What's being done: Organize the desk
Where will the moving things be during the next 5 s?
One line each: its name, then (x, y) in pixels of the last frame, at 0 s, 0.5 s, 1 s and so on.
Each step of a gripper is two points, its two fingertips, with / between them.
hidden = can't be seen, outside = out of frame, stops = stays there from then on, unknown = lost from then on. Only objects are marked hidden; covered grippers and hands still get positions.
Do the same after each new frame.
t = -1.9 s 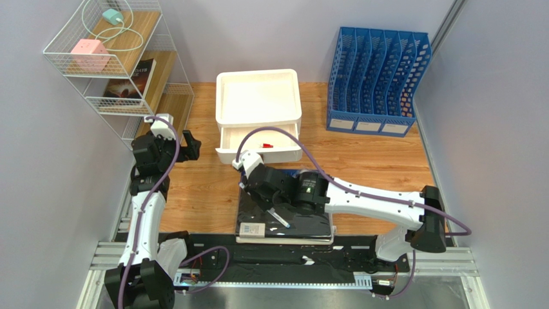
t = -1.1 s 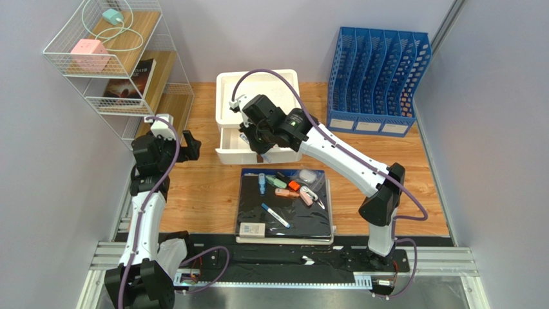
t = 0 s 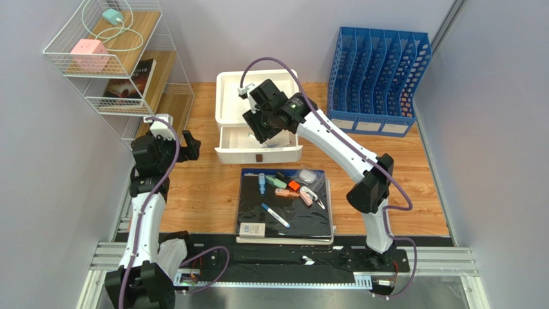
white marker with blue cap: (275, 215) (275, 215) (275, 215) (275, 215) (270, 212) (266, 202) hidden hidden hidden (258, 146) (258, 146)
robot's right gripper: (259, 137)/(269, 131) (259, 171)/(269, 161) (276, 213)/(284, 205) (272, 221)/(279, 214) (273, 218)/(274, 218) (261, 170)/(261, 169) (259, 143)/(259, 143) (264, 138)/(264, 138) (258, 143)/(264, 116) (248, 127)/(276, 105) (257, 169)/(283, 157)

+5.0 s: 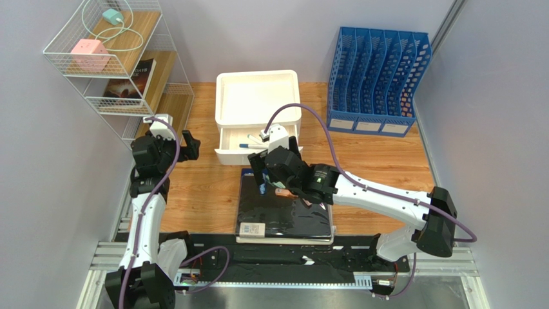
white top drawer: (259, 145) (260, 139) (258, 132) (256, 129) (256, 129) (253, 130) (248, 132) (251, 128) (256, 118) stops
white pen: (264, 141) (265, 140) hidden (261, 126) (261, 126) (259, 127) (254, 130) (256, 128) hidden hidden hidden
white marker with blue cap: (258, 146) (260, 140) (258, 132) (255, 130) (255, 130) (252, 132) (247, 134) (249, 133) hidden hidden hidden
robot's left gripper: (176, 141)/(198, 141) (176, 141)/(198, 141) (176, 141)/(198, 141) (181, 85)/(204, 87) (213, 83)/(235, 88) (213, 90)/(223, 91) (215, 90)/(216, 90) (209, 98)/(210, 98) (219, 103)/(221, 103) stops
robot's right gripper: (256, 168)/(282, 156) (245, 163)/(271, 154) (236, 152)/(261, 143) (240, 154)/(266, 146) (245, 156)/(271, 149) (246, 155)/(273, 149) (241, 150)/(267, 145) (244, 143)/(269, 139) (245, 137)/(271, 134) (244, 145)/(270, 141) (247, 152)/(264, 149)

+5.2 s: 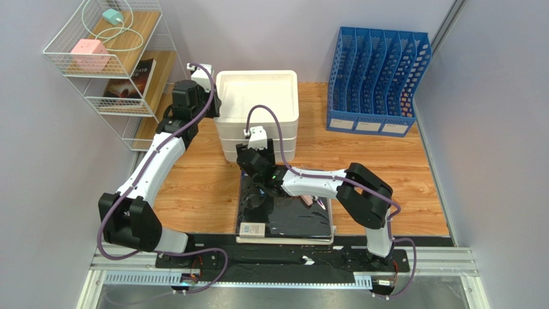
white second drawer: (257, 137) (257, 137) (257, 140) (257, 149) (256, 153) stops
robot's right gripper: (246, 153)/(264, 150) (253, 147)/(259, 147) (256, 150)/(256, 150) (253, 168)/(253, 168) (253, 175)/(254, 175) (245, 192)/(271, 184) (250, 202)/(272, 196) (254, 191)/(276, 189) (250, 192)/(266, 190) (256, 191)/(262, 190) (255, 204)/(255, 204)

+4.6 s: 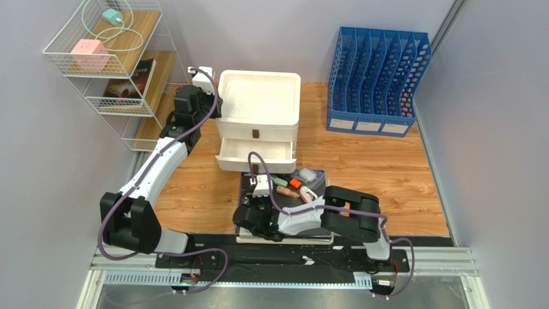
green highlighter: (277, 181) hidden hidden hidden hidden (283, 170) (283, 170) (283, 170) (283, 170) (283, 170) hidden
robot's left gripper: (220, 100)/(223, 101) (220, 100)/(223, 101) (220, 100)/(223, 101) (220, 100)/(223, 101) (222, 96)/(225, 96) (226, 87)/(229, 87) (227, 87)/(229, 87) (225, 87)/(228, 87) (222, 87)/(225, 87) (208, 99)/(226, 101) (199, 101)/(223, 105)
robot's right gripper: (257, 191)/(261, 190) (254, 209)/(255, 209) (255, 205)/(259, 204) (273, 196)/(293, 195) (276, 193)/(296, 192) (270, 186)/(290, 183) (281, 139)/(303, 141) (289, 132)/(309, 134) (287, 123)/(308, 125) (269, 163)/(294, 156) (271, 190)/(293, 181)

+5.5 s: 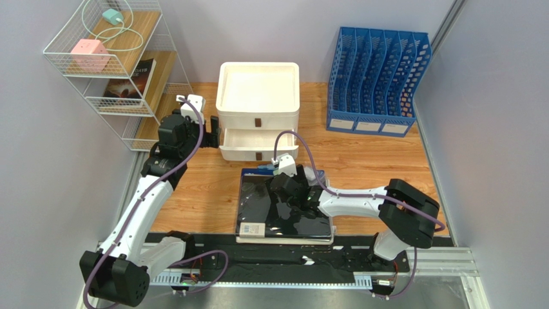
robot's right gripper: (273, 190)/(294, 182) (272, 193)/(290, 187) (275, 202)/(284, 199) (279, 201)/(280, 200) (253, 153)/(255, 152) (253, 145)/(255, 144) (246, 143)/(262, 135) (255, 167)/(268, 160) (270, 184)/(284, 178) (266, 173)/(280, 171) (275, 173)/(287, 174)

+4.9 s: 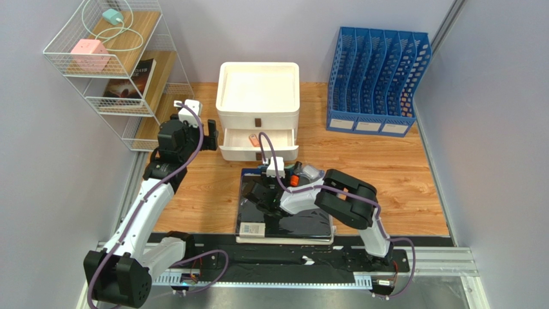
green highlighter: (286, 169) hidden hidden hidden hidden hidden hidden hidden hidden hidden (275, 164)
robot's right gripper: (274, 172)/(286, 173) (286, 173)/(296, 175) (286, 172)/(297, 176) (276, 170)/(287, 173) (283, 169)/(293, 173) (287, 166)/(298, 171) (287, 164)/(297, 168) (295, 165)/(297, 165) (295, 175)/(298, 176) (291, 181)/(294, 181) (277, 172)/(281, 172)

